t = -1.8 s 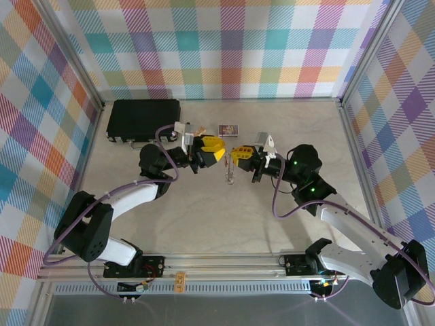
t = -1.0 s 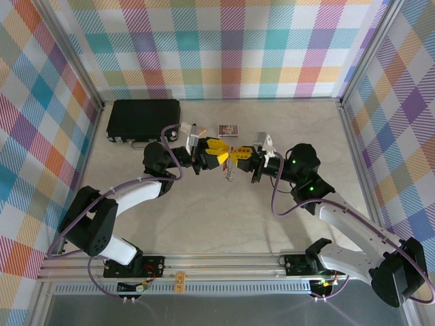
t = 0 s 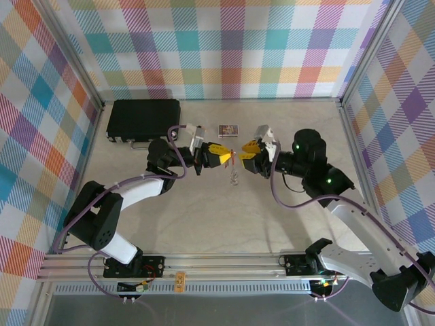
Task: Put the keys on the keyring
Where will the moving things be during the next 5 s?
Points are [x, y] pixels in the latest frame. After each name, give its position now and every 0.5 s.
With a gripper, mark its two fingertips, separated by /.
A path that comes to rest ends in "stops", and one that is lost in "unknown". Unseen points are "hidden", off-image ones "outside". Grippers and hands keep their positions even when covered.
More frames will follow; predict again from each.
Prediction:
metal keyring with red handle: [233, 167] [230, 172] [229, 174] [229, 175] [228, 177] [230, 173] [227, 159] [226, 164] [226, 164] [229, 164] [232, 161]
robot's left gripper: [229, 153]/[229, 153] [228, 159]/[228, 160] [227, 162]/[227, 163] [227, 163]/[227, 163] [227, 162]/[227, 163] [224, 152]/[224, 155] [223, 150]/[223, 155] [223, 150]/[223, 154] [225, 154]/[225, 154] [226, 156]/[226, 156] [228, 154]/[228, 156]
robot's right gripper: [239, 156]/[243, 149] [233, 157]/[235, 151] [231, 164]/[234, 158] [229, 166]/[230, 162] [231, 164]/[231, 164] [232, 165]/[232, 165] [230, 151]/[230, 151] [230, 154]/[230, 154] [230, 154]/[231, 154] [230, 152]/[231, 152] [231, 150]/[231, 150]

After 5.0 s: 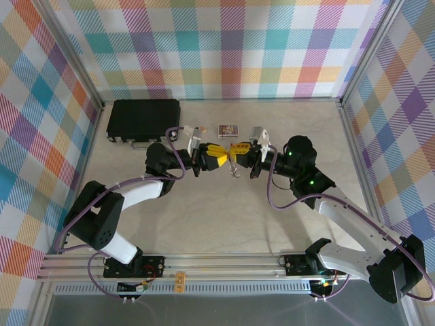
metal keyring with red handle: [232, 161] [233, 162] [228, 165] [227, 166] [229, 168] [228, 173] [224, 177] [224, 176] [224, 174] [226, 169] [227, 164]
robot's left gripper: [228, 154]/[228, 156] [223, 145]/[223, 151] [225, 147]/[225, 153] [226, 153]/[226, 153] [227, 155]/[227, 156] [226, 162]/[226, 162] [225, 164]/[225, 164] [225, 165]/[225, 165] [224, 159]/[225, 163] [221, 149]/[221, 155] [222, 151]/[222, 155]
robot's right gripper: [231, 150]/[231, 150] [232, 150]/[232, 150] [229, 154]/[229, 154] [228, 154]/[228, 154] [231, 156]/[233, 151] [234, 159]/[237, 153] [230, 164]/[233, 158] [228, 167]/[229, 165] [228, 166]/[228, 166] [228, 156]/[228, 156] [227, 151]/[227, 151]

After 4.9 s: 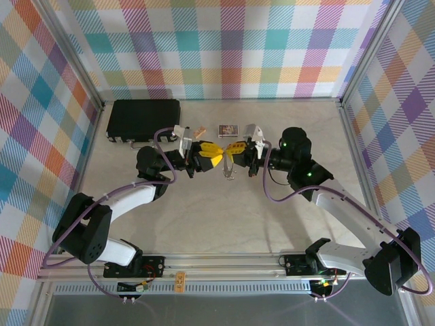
metal keyring with red handle: [228, 164] [226, 166] [225, 168] [224, 166] [222, 164] [224, 165] [228, 165] [228, 171] [228, 177] [229, 181] [229, 181]
robot's left gripper: [222, 150]/[222, 155] [220, 148]/[220, 153] [220, 152]/[220, 152] [223, 153]/[223, 154] [221, 150]/[221, 153] [223, 150]/[222, 154] [224, 153]/[224, 153] [225, 156]/[225, 156] [223, 167]/[223, 167] [223, 170]/[223, 170] [224, 172]/[224, 172]
robot's right gripper: [227, 151]/[227, 151] [227, 152]/[227, 152] [226, 155]/[226, 155] [227, 154]/[227, 154] [227, 154]/[227, 153] [227, 155]/[227, 155] [227, 155]/[227, 155] [232, 157]/[234, 152] [232, 157]/[234, 152] [227, 168]/[229, 163] [225, 172]/[227, 167]

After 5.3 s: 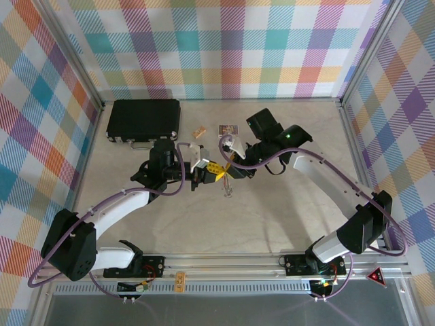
metal keyring with red handle: [227, 181] [225, 181] [225, 181] [225, 181] [225, 176] [226, 167] [228, 165] [230, 166] [221, 164] [224, 166] [220, 167]
robot's left gripper: [224, 172]/[224, 173] [224, 172]/[224, 173] [224, 173]/[224, 173] [224, 166]/[224, 170] [223, 157]/[224, 164] [221, 150]/[222, 156] [223, 155]/[223, 156] [224, 156]/[224, 156] [219, 148]/[219, 152] stops
robot's right gripper: [226, 173]/[227, 169] [227, 174]/[228, 171] [227, 174]/[227, 174] [227, 176]/[227, 176] [228, 162]/[228, 162] [230, 155]/[230, 155] [228, 156]/[228, 156] [227, 153]/[227, 152] [227, 150]/[227, 150] [225, 153]/[225, 153] [224, 153]/[224, 153]

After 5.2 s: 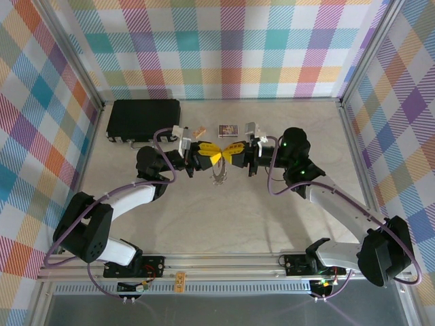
metal keyring with red handle: [220, 167] [220, 172] [221, 178] [225, 178] [228, 181] [226, 184] [226, 173] [226, 166] [234, 174] [234, 175] [229, 169]
robot's left gripper: [221, 151]/[221, 154] [221, 153]/[221, 153] [222, 160]/[222, 160] [224, 171]/[224, 171] [224, 173]/[224, 173] [224, 173]/[224, 173] [222, 161]/[223, 167] [223, 159]/[224, 166] [223, 162]/[223, 163] [225, 166]/[225, 166] [226, 162]/[226, 168]
robot's right gripper: [223, 153]/[223, 153] [224, 154]/[224, 150] [233, 158]/[236, 150] [230, 170]/[231, 163] [227, 174]/[228, 168] [226, 174]/[227, 174] [229, 165]/[229, 165] [228, 156]/[228, 156] stops

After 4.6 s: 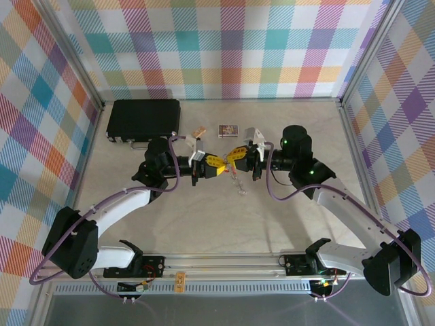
metal keyring with red handle: [234, 175] [228, 167] [229, 167] [230, 167] [229, 168] [229, 171] [230, 174] [235, 173] [245, 167] [260, 160] [279, 160]
robot's left gripper: [226, 166]/[226, 166] [226, 161]/[226, 168] [227, 159]/[227, 165] [229, 159]/[229, 165] [229, 161]/[229, 162] [227, 164]/[227, 164] [228, 164]/[228, 165] [226, 163]/[227, 163] [231, 156]/[231, 156] [261, 152]/[261, 152] [278, 154]/[278, 154]
robot's right gripper: [228, 158]/[228, 158] [229, 156]/[229, 156] [229, 156]/[229, 156] [229, 154]/[229, 154] [229, 156]/[230, 156] [234, 162]/[234, 162] [233, 167]/[233, 167] [234, 172]/[236, 166] [245, 177]/[262, 158] [276, 166]/[301, 160] [283, 169]/[309, 165]

